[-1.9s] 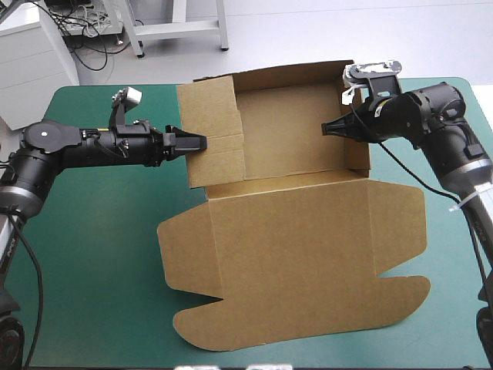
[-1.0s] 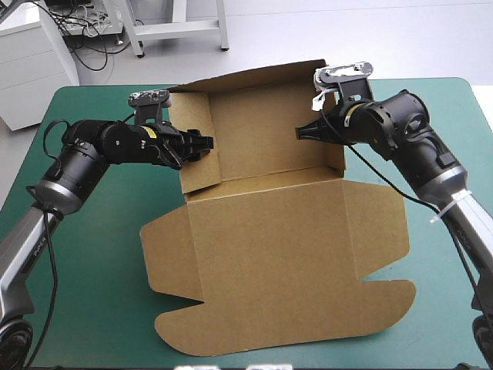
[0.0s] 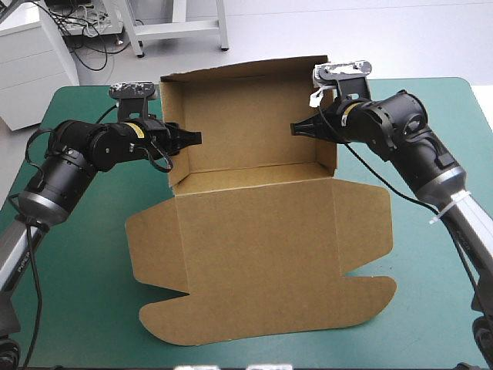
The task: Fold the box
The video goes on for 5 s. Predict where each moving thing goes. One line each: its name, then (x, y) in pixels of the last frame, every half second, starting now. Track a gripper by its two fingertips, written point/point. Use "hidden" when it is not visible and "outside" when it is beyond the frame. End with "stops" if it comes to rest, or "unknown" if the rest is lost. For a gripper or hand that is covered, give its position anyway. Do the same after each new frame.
brown cardboard box: (257, 207) (263, 213) (266, 219) (267, 221) (268, 222) (270, 223) (265, 218) (268, 238) (271, 246) (274, 245) (274, 244)
left gripper: (178, 142)/(173, 143) (189, 145)/(168, 144) (198, 145)/(165, 144) (192, 146)/(161, 144) (196, 145)/(166, 145) (196, 150)/(182, 150) (186, 146)/(181, 146) (205, 158)/(200, 157) (212, 168)/(207, 167) (230, 173)/(203, 170) (230, 148)/(198, 146)
right gripper: (320, 129)/(326, 129) (324, 134)/(330, 134) (326, 137)/(331, 137) (327, 139)/(332, 139) (327, 140)/(333, 140) (329, 140)/(334, 140) (329, 142)/(334, 142) (331, 164)/(336, 164) (331, 176)/(336, 176) (321, 180)/(347, 178) (318, 164)/(354, 163)

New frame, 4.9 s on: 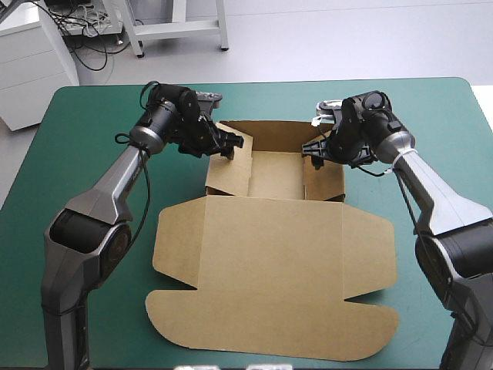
brown cardboard box: (274, 244) (274, 244) (274, 244) (274, 244) (274, 245) (294, 238) (384, 204) (418, 197) (420, 199) (422, 198) (423, 197)
left gripper: (231, 160)/(199, 156) (225, 111)/(196, 111) (162, 150)/(143, 151) (110, 192)/(99, 194) (111, 241)/(104, 241) (112, 278)/(107, 277) (113, 271)/(109, 269) (114, 268)/(109, 266) (115, 267)/(110, 265) stops
right gripper: (317, 169)/(353, 167) (320, 150)/(357, 149) (321, 160)/(357, 159) (322, 169)/(355, 168) (328, 173)/(345, 172) (355, 169)/(360, 170) (456, 145)/(457, 146) (484, 146)/(491, 149) (466, 154)/(479, 159) (445, 159)/(457, 163) (424, 174)/(442, 175)

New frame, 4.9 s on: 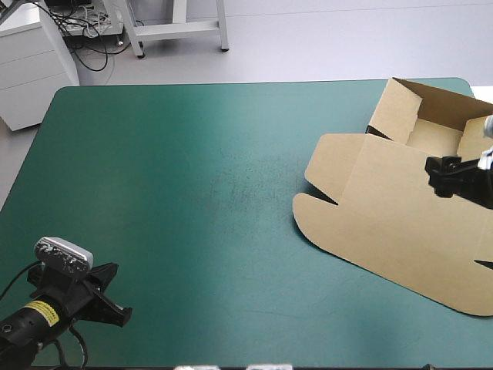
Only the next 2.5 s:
left gripper: (118, 265)/(112, 263) (119, 267)/(114, 265) (118, 271)/(114, 269) (113, 282)/(108, 279) (111, 289)/(105, 285) (112, 290)/(106, 286)
right gripper: (428, 162)/(441, 166) (411, 215)/(446, 204) (398, 260)/(451, 239) (402, 274)/(456, 260) (411, 283)/(451, 276) (428, 284)/(434, 283)

